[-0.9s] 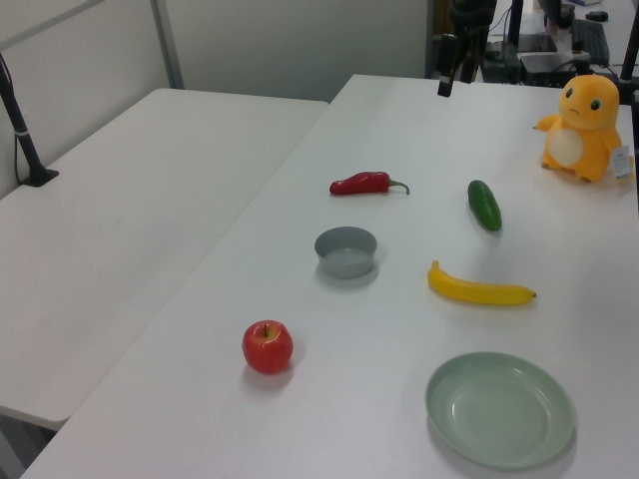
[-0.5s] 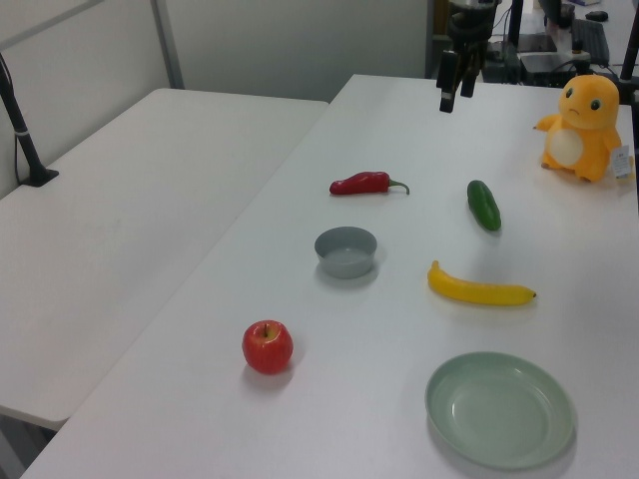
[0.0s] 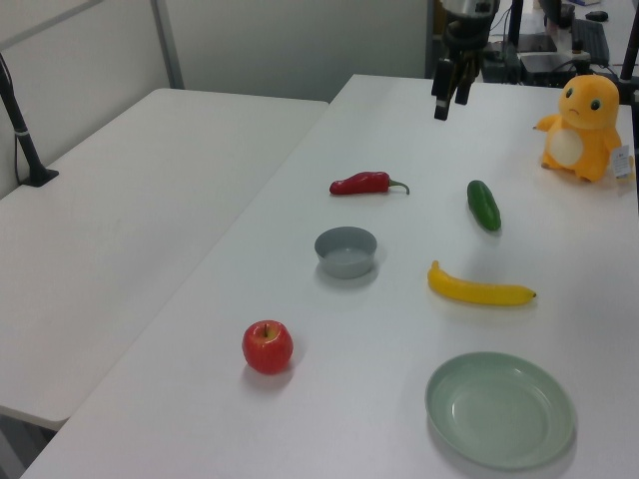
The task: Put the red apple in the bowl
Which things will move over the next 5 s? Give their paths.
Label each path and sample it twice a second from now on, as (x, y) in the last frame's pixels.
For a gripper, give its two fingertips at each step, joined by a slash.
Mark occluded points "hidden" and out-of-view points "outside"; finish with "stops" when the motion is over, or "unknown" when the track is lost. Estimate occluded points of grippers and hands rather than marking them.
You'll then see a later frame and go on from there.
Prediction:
red apple: (268, 347) (268, 347) (268, 347) (268, 347) (268, 347) (268, 347) (268, 347) (268, 345) (267, 340) (254, 289) (297, 224)
gripper: (461, 105)/(442, 119) (430, 158)/(398, 169) (378, 248)/(337, 263) (338, 262)/(295, 276) (311, 294)/(269, 309) (300, 304)/(259, 320) (288, 315)/(250, 334) (281, 326)/(252, 344) (280, 327)/(252, 344) (266, 282)/(236, 295) (305, 193)/(276, 200)

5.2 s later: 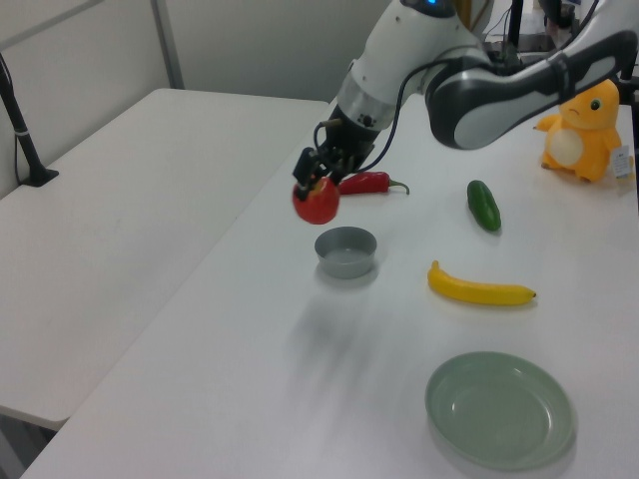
red apple: (316, 201) (344, 202) (353, 223) (341, 234) (340, 244) (345, 247) stops
gripper: (327, 188)/(299, 196) (355, 190)/(329, 200) (363, 211)/(339, 223) (351, 223)/(328, 234) (345, 228)/(321, 240) (348, 224)/(319, 238) (376, 184)/(350, 206) (438, 136)/(418, 158) (459, 139)/(439, 161) (460, 143)/(441, 164) (465, 143)/(446, 164)

